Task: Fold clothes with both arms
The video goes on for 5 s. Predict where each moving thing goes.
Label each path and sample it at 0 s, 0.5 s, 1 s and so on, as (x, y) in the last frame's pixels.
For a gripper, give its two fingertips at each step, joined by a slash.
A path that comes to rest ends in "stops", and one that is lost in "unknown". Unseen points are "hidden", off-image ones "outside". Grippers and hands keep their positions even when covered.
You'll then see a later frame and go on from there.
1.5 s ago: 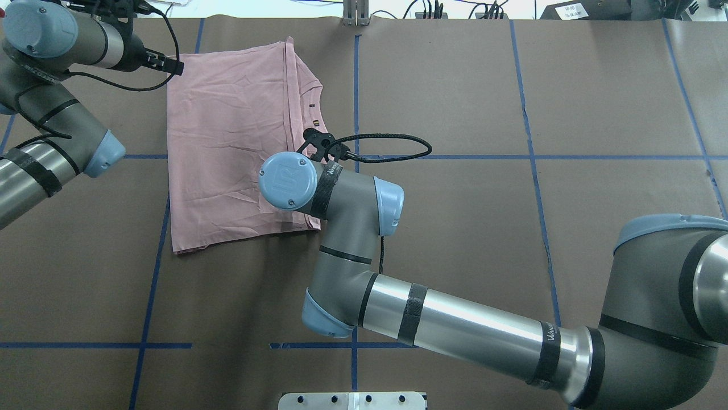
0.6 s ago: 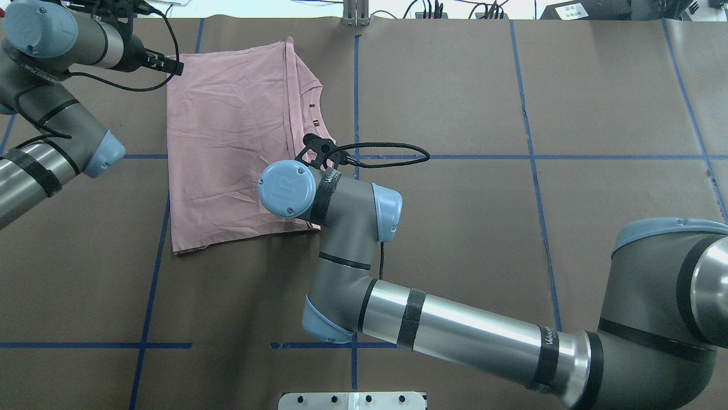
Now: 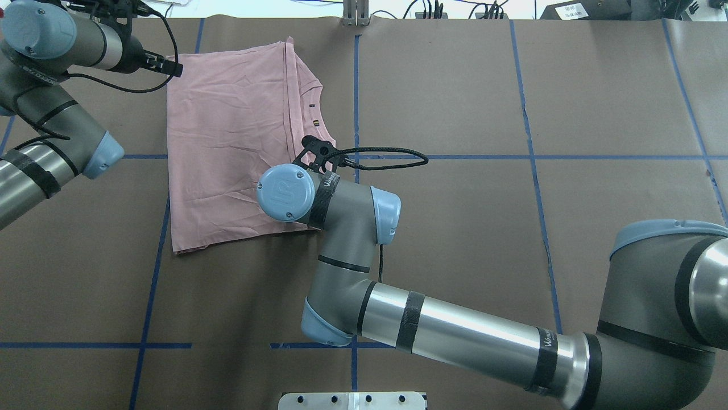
pink shirt: (240, 146) (241, 146) (241, 147) (272, 172) (309, 209) (321, 221) (326, 228) (331, 235) stops
robot's left gripper: (145, 56)/(181, 70) (144, 60)/(180, 74) (145, 61)/(180, 74) (147, 63)/(182, 76) (149, 62)/(185, 76) (163, 103)/(197, 109) (192, 207)/(228, 204) (219, 283)/(254, 276) (232, 312)/(257, 307) (241, 330)/(262, 326) (249, 345)/(268, 343)
robot's right gripper: (304, 192)/(321, 200) (306, 193)/(319, 200) (310, 198)/(312, 199) (342, 211)/(344, 212) (394, 266)/(395, 266) (404, 295)/(405, 295) stops

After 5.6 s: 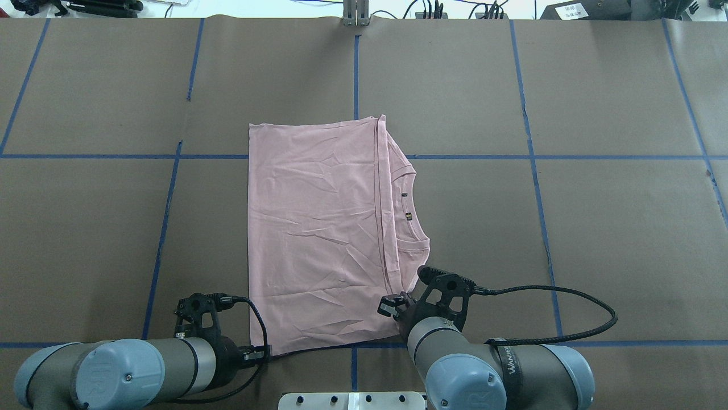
pink shirt: (331, 235) (331, 235) (331, 235) (331, 235) (331, 238) (325, 244) (319, 250) (314, 253) (314, 247) stops
robot's left gripper: (252, 353)/(270, 351) (251, 353)/(268, 351) (255, 353)/(264, 352) (260, 349)/(261, 349) (250, 369)/(251, 369) (248, 347)/(249, 347) (244, 270)/(245, 270) (218, 207)/(221, 207) (186, 149)/(212, 152) (178, 147)/(220, 154) (161, 135)/(204, 144)
robot's right gripper: (402, 297)/(404, 297) (402, 297)/(404, 297) (402, 297)/(404, 298) (404, 298)/(405, 298) (412, 302)/(414, 302) (417, 309)/(419, 310) (383, 242)/(385, 242) (359, 172)/(362, 173) (338, 119)/(371, 125) (338, 110)/(380, 116) (393, 103)/(438, 103)

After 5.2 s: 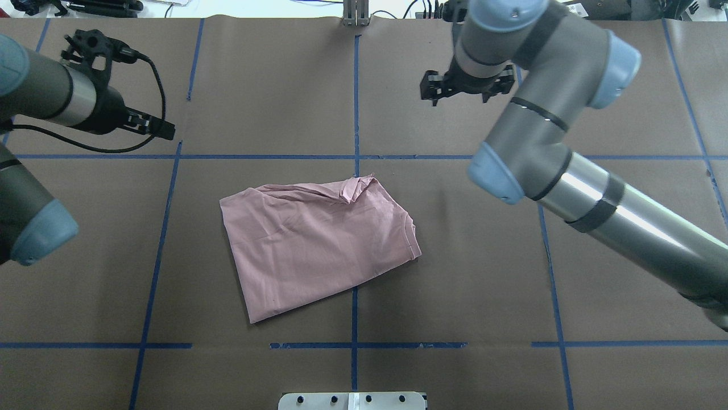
robot's left gripper: (135, 123)/(178, 136) outside outside outside outside outside outside stops
robot's right gripper: (435, 101)/(481, 98) (624, 85)/(668, 68) outside outside outside outside outside outside outside stops

